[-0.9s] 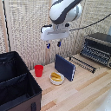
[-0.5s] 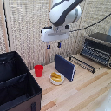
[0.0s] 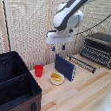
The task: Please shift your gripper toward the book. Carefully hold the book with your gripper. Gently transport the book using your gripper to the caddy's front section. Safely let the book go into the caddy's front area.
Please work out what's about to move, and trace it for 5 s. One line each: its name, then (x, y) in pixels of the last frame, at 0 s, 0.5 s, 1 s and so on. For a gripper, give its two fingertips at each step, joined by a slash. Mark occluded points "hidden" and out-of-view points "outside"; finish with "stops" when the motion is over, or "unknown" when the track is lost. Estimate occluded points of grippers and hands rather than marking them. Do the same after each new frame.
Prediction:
dark blue book: (65, 67) (65, 67) (65, 67) (64, 66) (63, 64) (61, 63) (64, 54) (68, 46) (68, 42) (64, 40) (60, 39)
gripper: (64, 49)/(55, 50) (65, 54)/(56, 56) (65, 60)/(57, 61) (65, 61)/(59, 63) (62, 62)/(60, 62) (60, 57)/(58, 57) (60, 48)/(58, 49) (64, 40)/(62, 40) (67, 35)/(64, 35) (67, 36)/(64, 36) (65, 34)/(62, 34)

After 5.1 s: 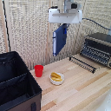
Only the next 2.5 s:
dark blue book: (60, 39) (52, 40) (44, 46) (35, 53) (25, 62) (20, 68)
gripper: (65, 33)/(62, 33) (59, 34)/(56, 34) (53, 38)/(50, 38) (45, 44)/(42, 43) (37, 52)/(35, 51) (31, 62)/(29, 61)

